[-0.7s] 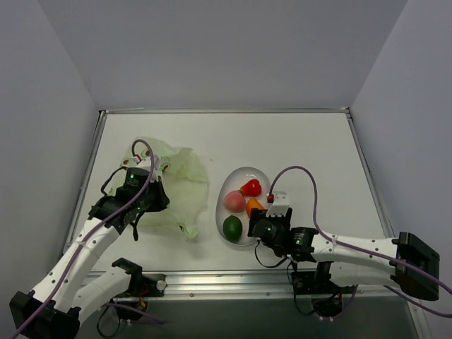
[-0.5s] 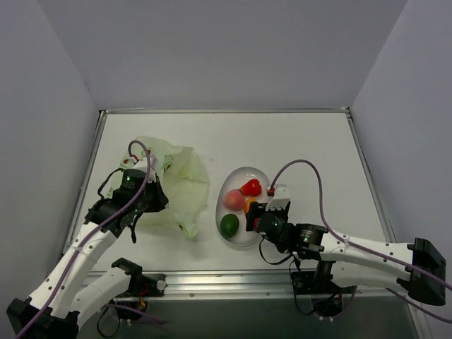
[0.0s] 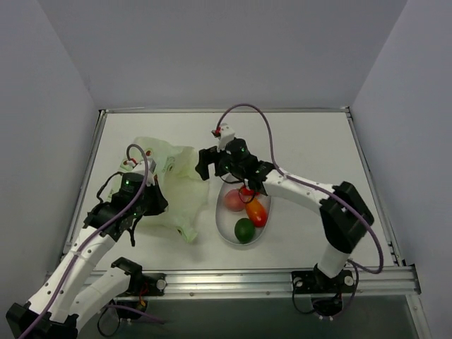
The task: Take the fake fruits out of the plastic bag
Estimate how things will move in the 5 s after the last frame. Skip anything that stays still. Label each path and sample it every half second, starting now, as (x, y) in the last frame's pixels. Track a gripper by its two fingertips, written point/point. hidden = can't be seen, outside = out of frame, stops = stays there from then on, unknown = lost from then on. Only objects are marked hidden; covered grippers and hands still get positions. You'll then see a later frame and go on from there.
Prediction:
light green plastic bag: (165, 187) (157, 189) (158, 187) (168, 183) (176, 181) (173, 185) stops
robot's left gripper: (168, 202)/(168, 202) (165, 206)/(165, 206) (158, 204)/(158, 204) (171, 196)/(171, 196) (174, 189)/(174, 189) (139, 149)/(155, 141) (144, 143)/(158, 139) (160, 142)/(163, 141) (160, 130)/(160, 130) (143, 127)/(155, 124) (149, 157)/(163, 154)
robot's right gripper: (196, 170)/(215, 161) (186, 161)/(187, 159) (205, 167)/(205, 167) (198, 167)/(205, 163) (181, 190)/(181, 189) (180, 183)/(183, 182) (180, 184)/(183, 183) (182, 180)/(185, 179) (184, 168)/(195, 165) (186, 176)/(197, 172) (185, 178)/(196, 174)

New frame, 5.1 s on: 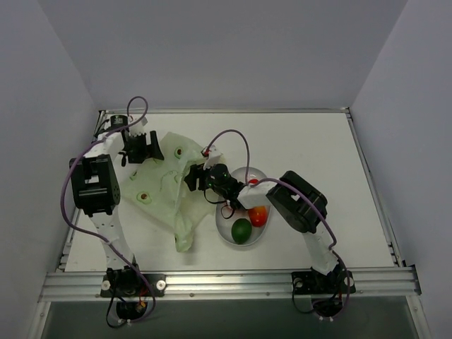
light green plastic bag: (172, 186) (171, 180) (168, 175) (167, 176) (163, 187) (168, 189) stops
robot's left gripper: (149, 159)/(163, 155) (155, 144)/(155, 144) (155, 133)/(155, 133) (156, 139)/(156, 139) (144, 149)/(160, 142) (144, 164)/(167, 162) (143, 180)/(166, 181) (148, 186)/(170, 190) (149, 186)/(170, 190) (147, 184)/(168, 187) (131, 173)/(153, 179)
robot's right gripper: (185, 178)/(196, 174) (186, 177)/(196, 173) (182, 173)/(197, 168) (179, 177)/(197, 172) (180, 187)/(198, 180) (187, 190)/(199, 185) (202, 186)/(216, 180) (232, 176)/(246, 173) (231, 180)/(247, 176) (229, 173)/(252, 168) (301, 160)/(326, 159)

